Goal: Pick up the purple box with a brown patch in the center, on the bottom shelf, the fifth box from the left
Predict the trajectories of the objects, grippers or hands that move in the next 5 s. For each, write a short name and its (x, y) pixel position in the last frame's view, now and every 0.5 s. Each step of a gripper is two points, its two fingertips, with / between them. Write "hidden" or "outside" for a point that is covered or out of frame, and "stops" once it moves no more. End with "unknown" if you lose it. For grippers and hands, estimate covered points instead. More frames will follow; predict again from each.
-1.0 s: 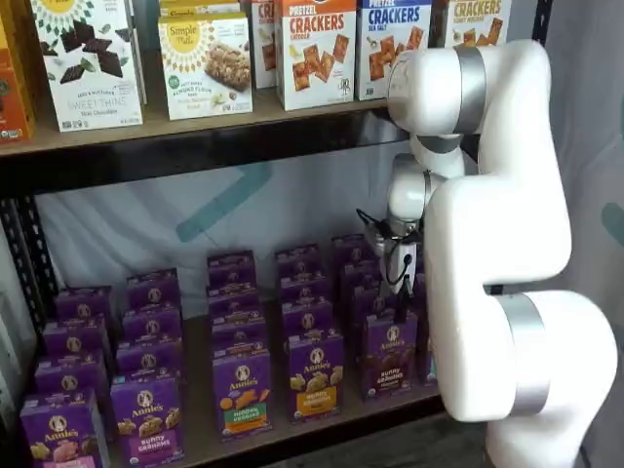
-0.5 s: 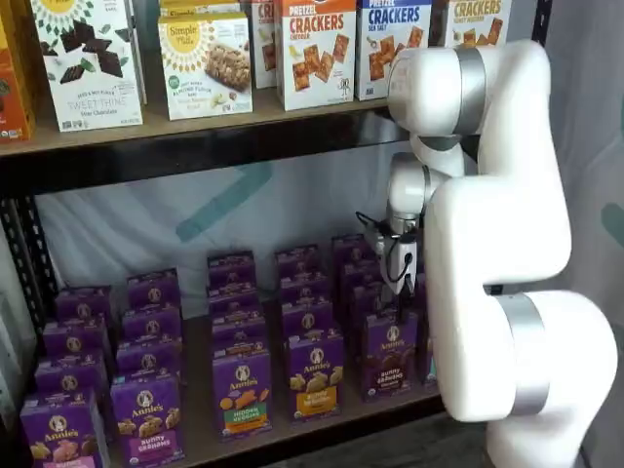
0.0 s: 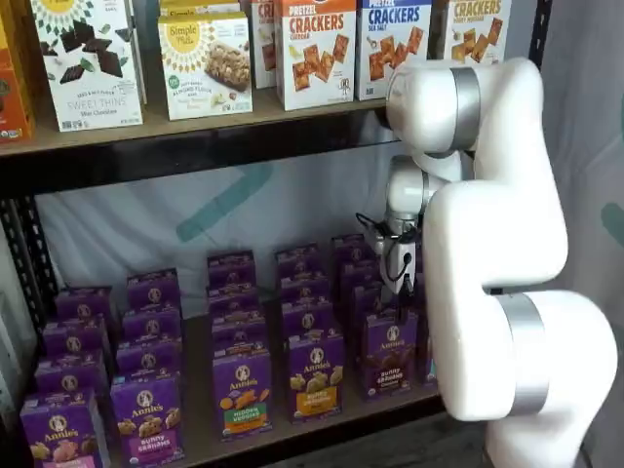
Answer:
purple Annie's chocolate Bunny Grahams box: (389, 355) (389, 355) (389, 355) (389, 355) (389, 355) (389, 355) (389, 354) (390, 356) (393, 362) (397, 371) (399, 386)
robot gripper: (401, 323)/(393, 305) (405, 327)/(395, 308) (404, 332)/(394, 314) (399, 337)/(391, 319) (396, 345)/(391, 327) (395, 346)/(391, 331) (394, 343)/(391, 331) (394, 343)/(392, 332) (397, 345)/(394, 334) (403, 353)/(399, 342) (408, 367)/(403, 355)

